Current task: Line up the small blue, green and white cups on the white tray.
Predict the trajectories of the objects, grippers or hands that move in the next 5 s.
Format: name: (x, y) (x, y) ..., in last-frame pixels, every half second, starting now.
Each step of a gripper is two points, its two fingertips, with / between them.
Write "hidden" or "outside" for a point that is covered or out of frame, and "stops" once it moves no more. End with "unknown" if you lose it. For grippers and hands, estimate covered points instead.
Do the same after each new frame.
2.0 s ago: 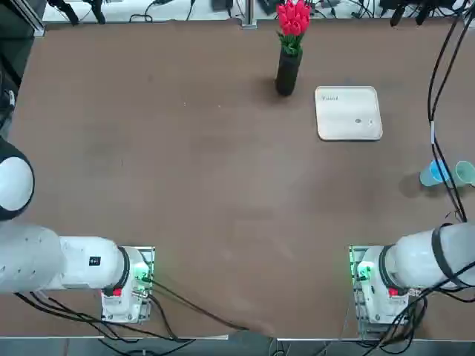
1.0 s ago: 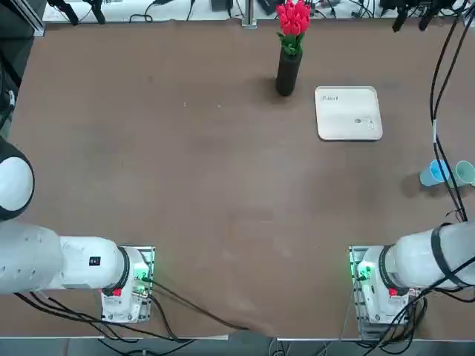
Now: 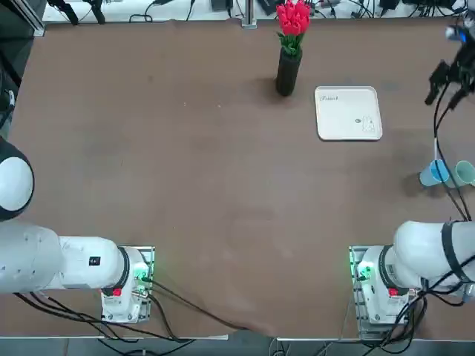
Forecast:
small blue cup: (434, 173) (434, 173) (434, 173) (434, 173) (435, 174) (436, 169) (437, 158) (416, 113) (379, 94) (347, 100) (335, 103)
right gripper: (427, 103)/(450, 108) (425, 126)/(446, 132) (422, 148)/(442, 156) (421, 166)/(438, 173) (424, 167)/(434, 172) (427, 163)/(433, 165) (429, 152)/(434, 152) (408, 110)/(413, 107) (370, 93)/(375, 89) (338, 100)/(342, 95) (326, 103)/(331, 98)

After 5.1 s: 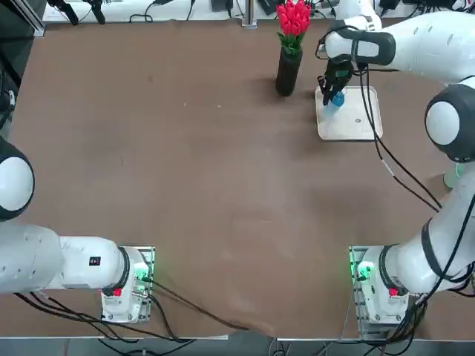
right gripper: (325, 104)/(330, 99) (324, 104)/(329, 99) (318, 103)/(330, 102) (349, 90)/(366, 91) (380, 76)/(402, 80) (410, 63)/(437, 69) (446, 87)/(466, 93) (464, 112)/(474, 119) (464, 137)/(474, 146) (458, 150)/(472, 165) (454, 157)/(465, 172)

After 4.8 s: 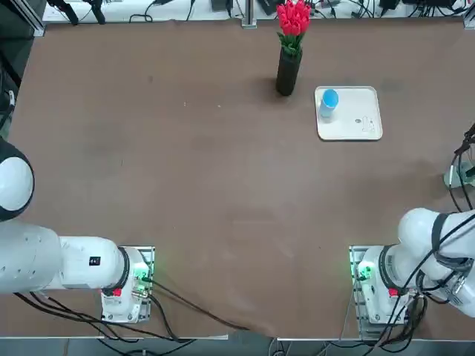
small green cup: (460, 174) (461, 175) (461, 171) (452, 141) (412, 106) (374, 97) (360, 103) (357, 106) (355, 106) stops
right gripper: (455, 154)/(468, 174) (453, 160)/(462, 170) (453, 159)/(459, 162) (445, 129)/(451, 131) (404, 94)/(411, 95) (367, 85)/(373, 88) (354, 90)/(359, 95) (351, 93)/(355, 99) (349, 94)/(353, 100) (348, 93)/(352, 100) (349, 89)/(354, 99)

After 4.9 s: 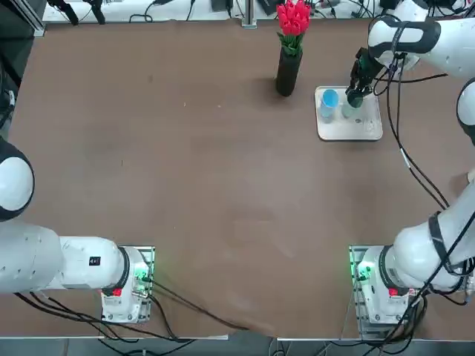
small white cup: (474, 177) (474, 177) (474, 177) (474, 177) (474, 177) (474, 177) (474, 177) (474, 176) (474, 174) (473, 168) (456, 134)
right gripper: (347, 93)/(351, 101) (355, 78)/(361, 93) (374, 70)/(382, 90) (424, 89)/(435, 107) (461, 118)/(468, 135) (472, 140)/(474, 156) outside outside outside (472, 153)/(474, 158) (448, 122)/(457, 125)

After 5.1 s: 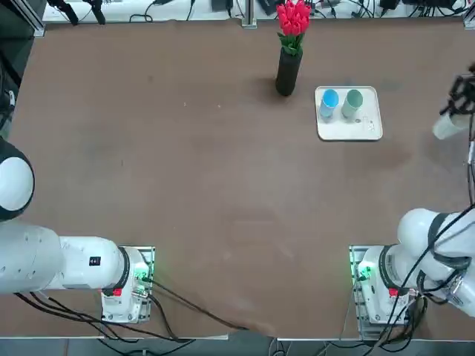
small white cup: (450, 125) (412, 102) (390, 100) (376, 104) stops
right gripper: (441, 113)/(450, 115) (404, 91)/(411, 94) (382, 89)/(388, 94) (370, 90)/(374, 97) (370, 91)/(373, 98) (369, 90)/(373, 99) (369, 86)/(373, 101) (377, 71)/(387, 86) (389, 52)/(406, 66) (395, 42)/(417, 52) (397, 40)/(420, 43)

